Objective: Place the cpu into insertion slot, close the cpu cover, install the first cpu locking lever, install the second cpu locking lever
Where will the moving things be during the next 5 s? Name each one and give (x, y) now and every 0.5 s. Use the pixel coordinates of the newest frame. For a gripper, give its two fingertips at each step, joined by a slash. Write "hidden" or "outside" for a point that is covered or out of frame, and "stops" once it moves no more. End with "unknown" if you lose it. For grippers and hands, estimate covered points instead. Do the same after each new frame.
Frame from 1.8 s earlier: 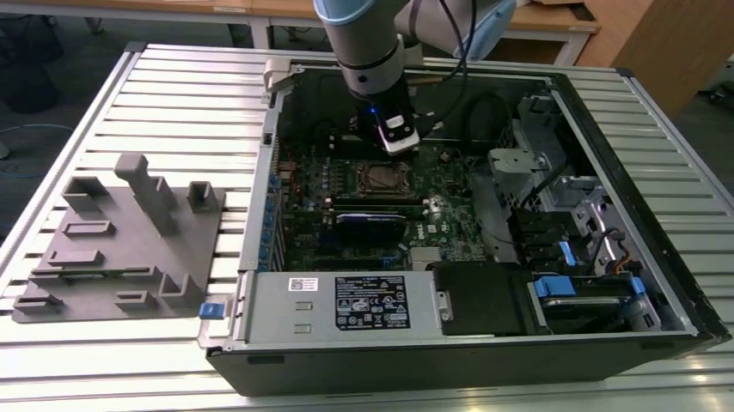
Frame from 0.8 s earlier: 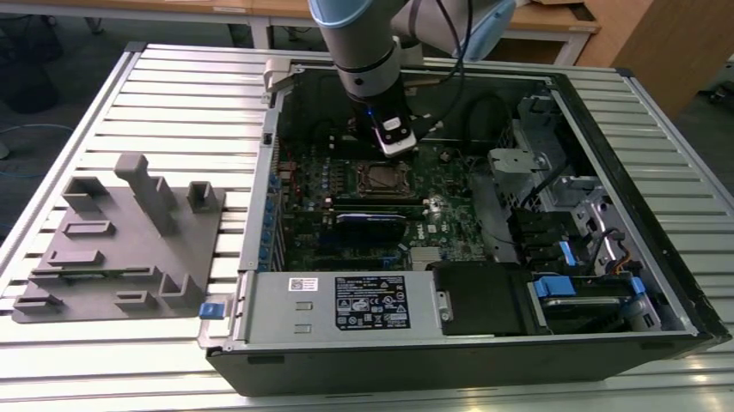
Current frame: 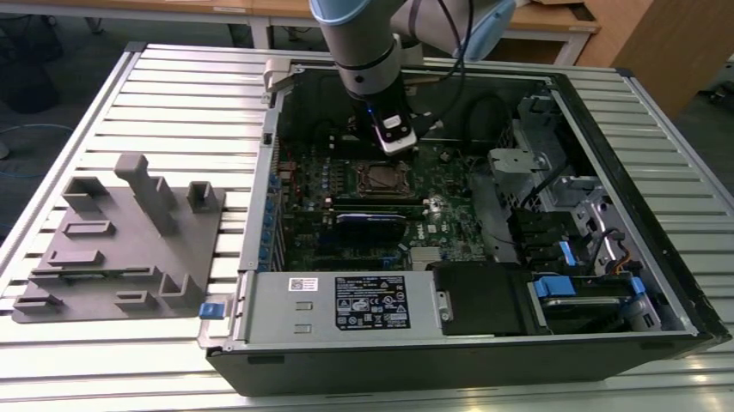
gripper: (396, 163)/(396, 163) (397, 160)/(397, 160) (397, 158)/(397, 157) (397, 158)/(396, 158) (388, 160)/(388, 160) (377, 162)/(377, 162) stops

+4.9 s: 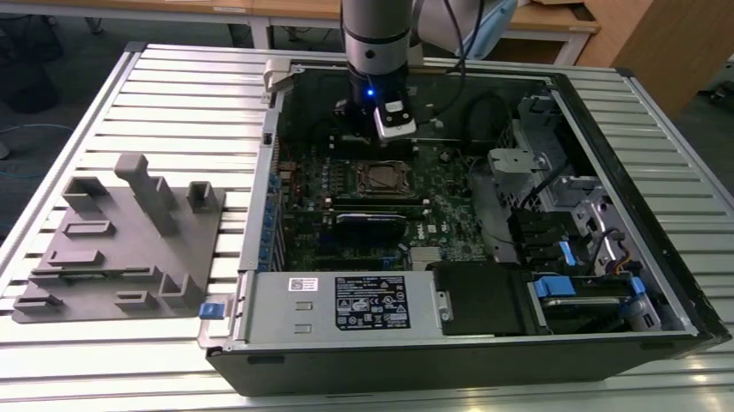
gripper: (378, 160)/(377, 160) (377, 164)/(377, 164) (377, 168)/(377, 168) (377, 173)/(377, 173) (377, 174)/(376, 174) (376, 175)/(376, 175) (380, 175)/(380, 175) (386, 175)/(385, 175) stops

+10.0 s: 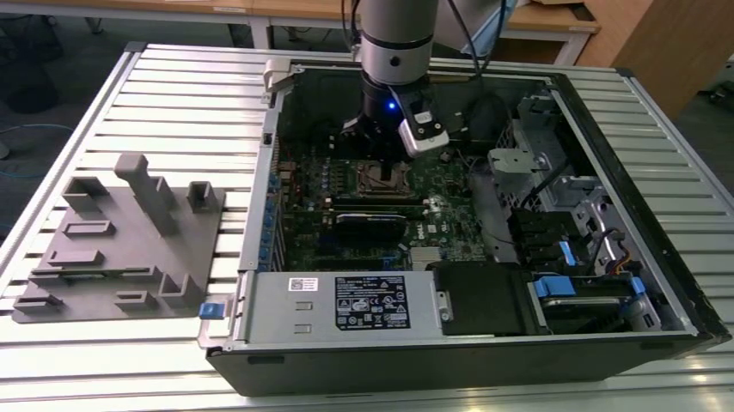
gripper: (388, 183)/(388, 183) (387, 187)/(387, 187) (382, 189)/(382, 189) (376, 192)/(376, 192) (372, 193)/(372, 193) (372, 194)/(372, 194) (370, 197)/(370, 197) stops

